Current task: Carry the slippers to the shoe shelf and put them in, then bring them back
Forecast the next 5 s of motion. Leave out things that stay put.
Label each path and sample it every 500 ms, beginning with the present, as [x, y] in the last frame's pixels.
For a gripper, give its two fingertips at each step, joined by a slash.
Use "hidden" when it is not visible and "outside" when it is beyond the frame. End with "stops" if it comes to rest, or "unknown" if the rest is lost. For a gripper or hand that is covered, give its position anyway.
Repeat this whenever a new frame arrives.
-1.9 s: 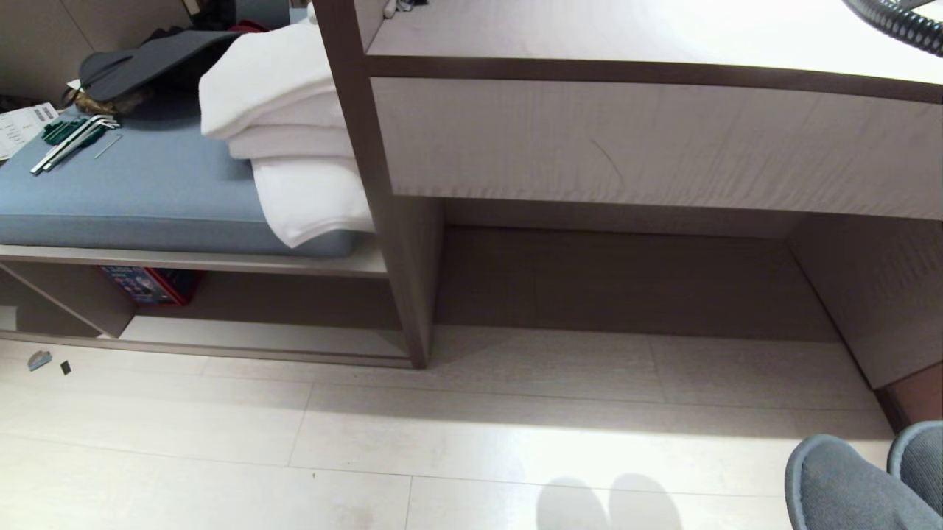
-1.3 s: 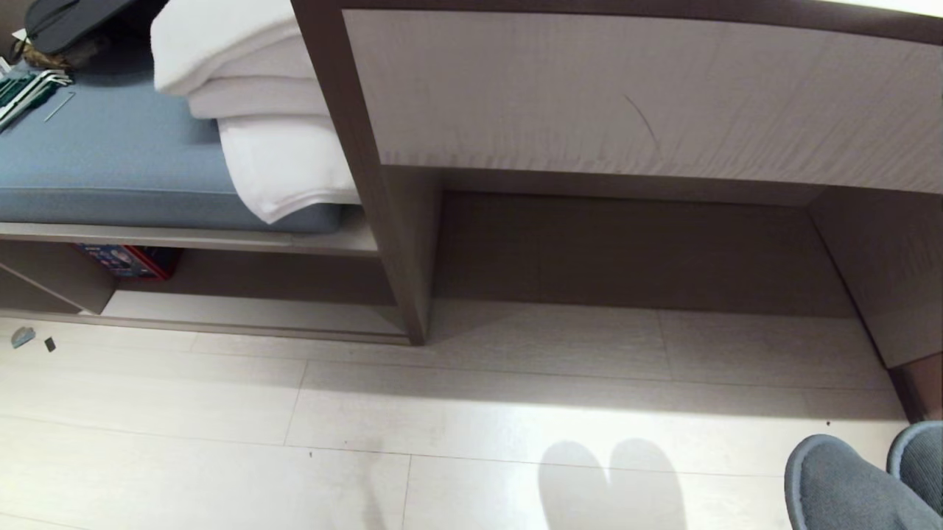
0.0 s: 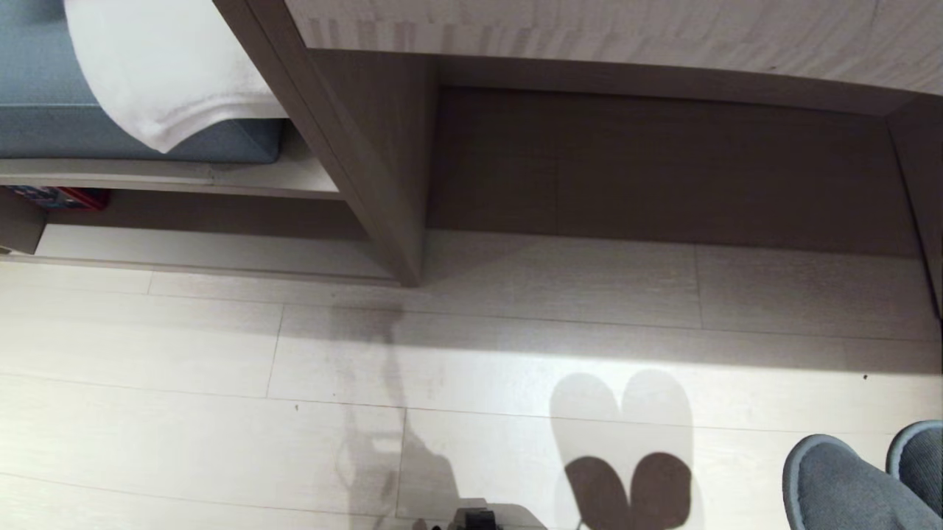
dark grey slipper: [859, 495] [859, 495] [859, 495] [859, 495] [865, 456] [873, 408] [880, 360] [826, 303] [763, 245] [708, 198] [688, 191]
dark grey slipper: [921, 474] [921, 474] [921, 474] [921, 474] [921, 427] [922, 368] [922, 310] [878, 267] [826, 228] [783, 195] [774, 191]
robot's right gripper: outside outside outside outside outside outside outside [805, 164]/[809, 163] [780, 134]/[783, 133] [747, 177]/[750, 177] [712, 191]/[755, 189]

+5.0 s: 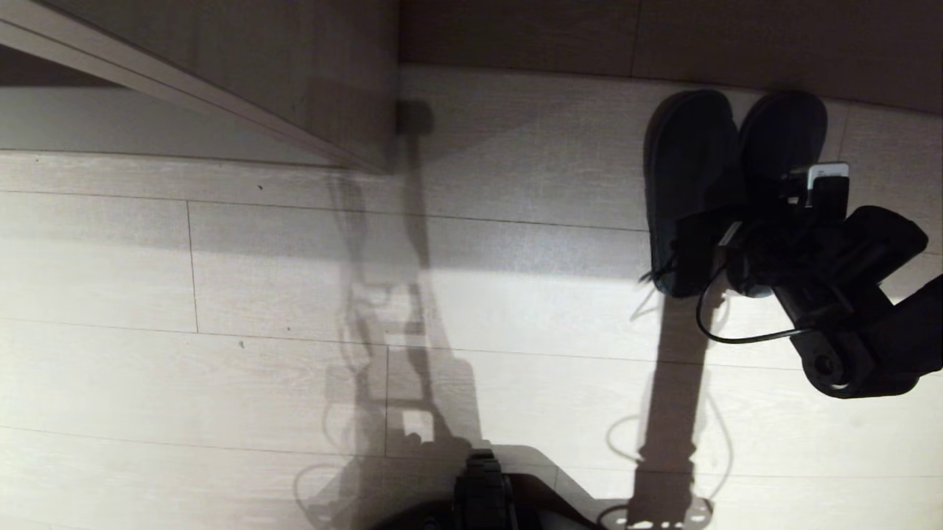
dark grey slipper: [688, 191] [677, 211] [682, 211] [682, 211] [682, 211] [682, 211] [682, 211] [682, 211] [682, 211] [682, 211] [659, 231]
dark grey slipper: [774, 191] [771, 193] [771, 193] [771, 193] [771, 193] [771, 193] [771, 193] [771, 193] [771, 193] [771, 193] [740, 213]
robot's right gripper: [712, 191]/[755, 189] [701, 213]/[762, 208] [712, 216]/[786, 209] [724, 238]/[805, 228] [746, 257]/[836, 241] [843, 262]/[886, 254] outside outside outside outside outside

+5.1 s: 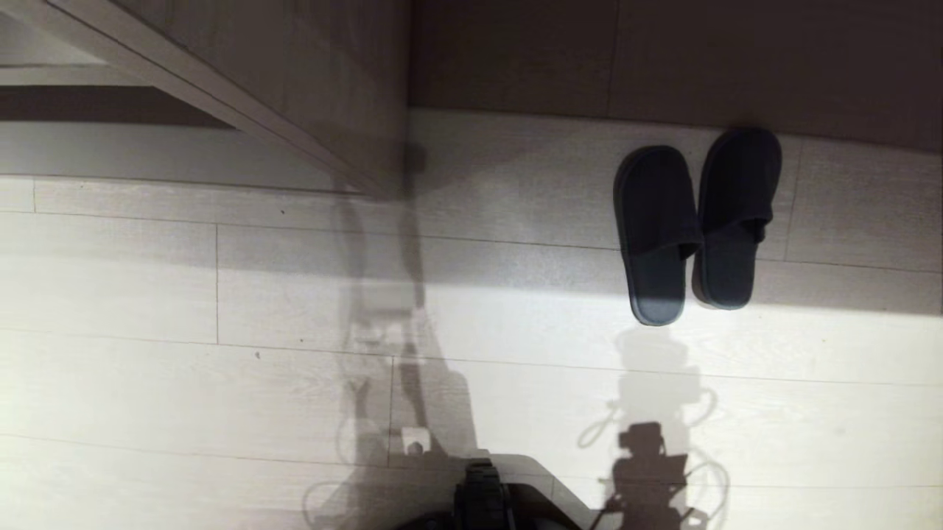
dark grey slipper: [656, 234] [635, 258] [618, 280] [606, 302] [596, 323] [589, 343] [584, 364] [580, 385] [577, 407] [575, 429] [573, 450]
dark grey slipper: [735, 216] [706, 243] [682, 266] [665, 289] [650, 309] [639, 331] [630, 353] [624, 373] [620, 395] [616, 418] [613, 439]

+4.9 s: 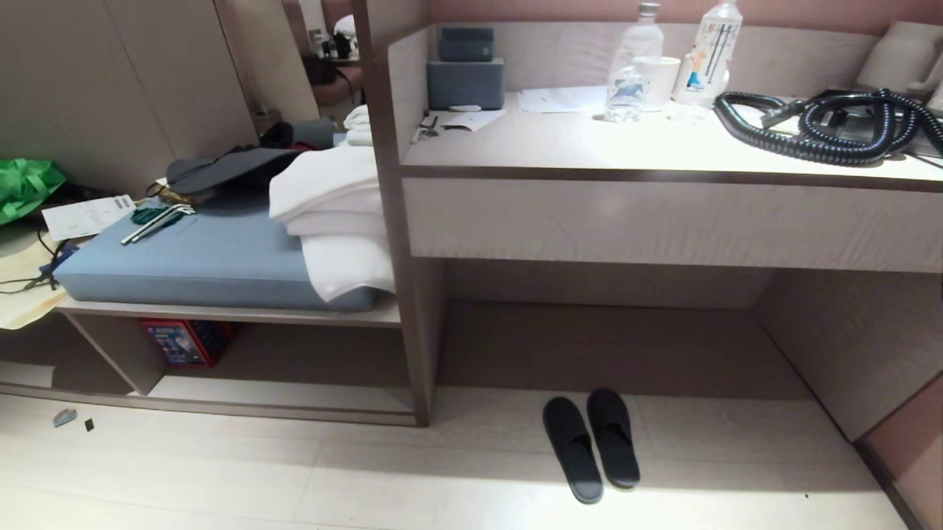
dark grey slipper: [573, 449] [573, 459] [578, 468] [610, 467] [643, 466] [676, 465] [709, 464] [739, 460] [766, 458] [785, 457] [804, 456]
dark grey slipper: [613, 437] [613, 448] [617, 458] [649, 457] [682, 456] [713, 455] [744, 451] [775, 448] [800, 444] [818, 444] [835, 443]

